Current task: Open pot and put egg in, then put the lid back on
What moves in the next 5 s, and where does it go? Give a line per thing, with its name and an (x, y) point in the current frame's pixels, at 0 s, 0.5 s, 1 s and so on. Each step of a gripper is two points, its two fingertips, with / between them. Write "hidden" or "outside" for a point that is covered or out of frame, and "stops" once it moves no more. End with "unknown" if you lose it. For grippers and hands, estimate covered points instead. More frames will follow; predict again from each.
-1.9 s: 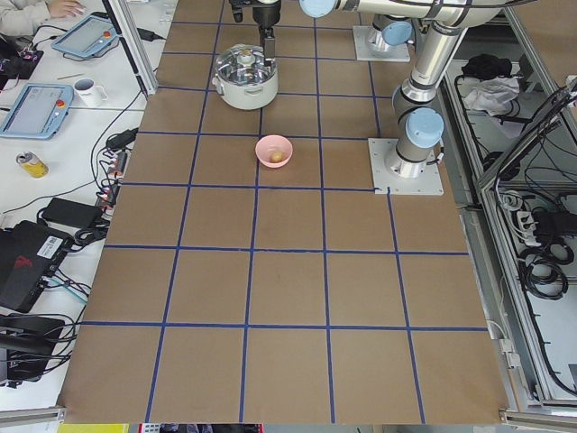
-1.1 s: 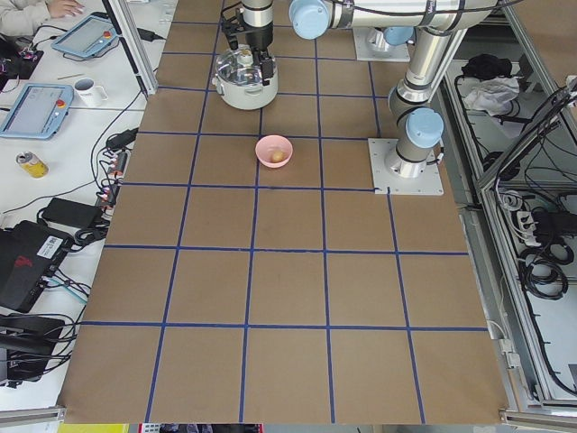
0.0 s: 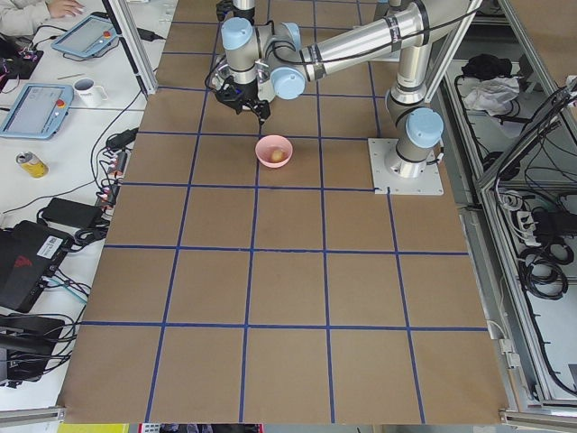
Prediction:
glass pot lid: (245, 64) (245, 64) (246, 59) (247, 38) (249, 17) (250, 1) stops
robot's left gripper: (262, 124)/(241, 114) (277, 135)/(254, 130) (285, 144)/(263, 140) (284, 150)/(263, 146) (288, 153)/(267, 148) (290, 154)/(269, 150) (288, 157)/(268, 152) stops
robot's right gripper: (244, 61)/(247, 50) (245, 65)/(246, 53) (245, 63)/(246, 57) (245, 47)/(246, 40) (248, 10)/(248, 4) outside outside stops

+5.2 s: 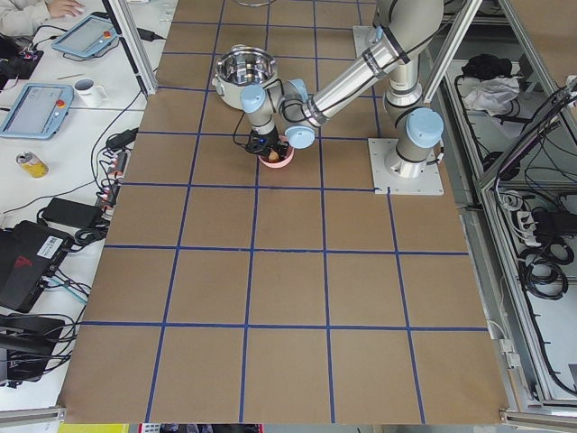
brown egg: (273, 156) (270, 147) (259, 125) (245, 92) (240, 70) (242, 65) (244, 66) (245, 68) (245, 72) (245, 75) (244, 78)
robot's left gripper: (283, 159)/(271, 156) (283, 154)/(272, 152) (267, 130)/(256, 127) (253, 96)/(244, 90) (246, 75)/(241, 67) (249, 73)/(245, 65) (251, 74)/(250, 66) (246, 79)/(247, 72) stops

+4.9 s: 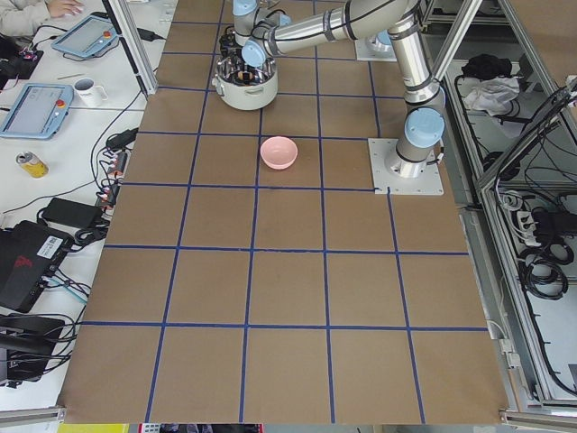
glass pot lid: hidden hidden hidden hidden hidden (245, 45) (247, 54) (248, 61) stops
robot's left gripper: (247, 83)/(248, 76) (247, 79)/(247, 68) (245, 63)/(245, 47) (247, 60)/(245, 42) (247, 83)/(241, 66) (267, 73)/(258, 56) (277, 55)/(269, 39) stops
robot's right gripper: outside outside outside outside (252, 10)/(252, 4) (248, 39)/(249, 33) (250, 52)/(250, 46) (250, 58)/(250, 52) stops

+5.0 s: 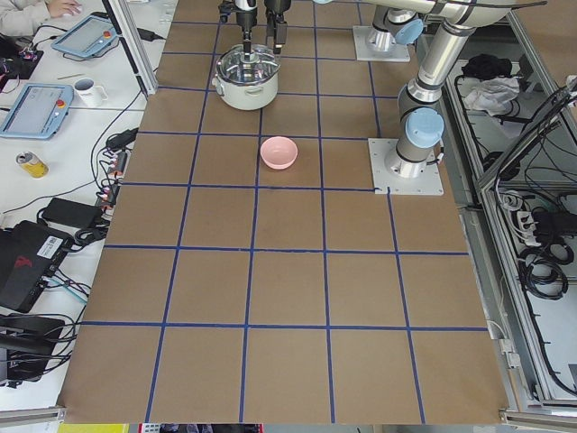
robot's right gripper: (249, 62)/(249, 55) (246, 60)/(246, 54) (244, 61)/(244, 54) (243, 60)/(242, 54) (243, 61)/(243, 54) (243, 61)/(243, 55) (244, 61)/(244, 54) (246, 63)/(246, 56) (247, 62)/(247, 56) (248, 57)/(248, 45) (248, 22)/(250, 12)

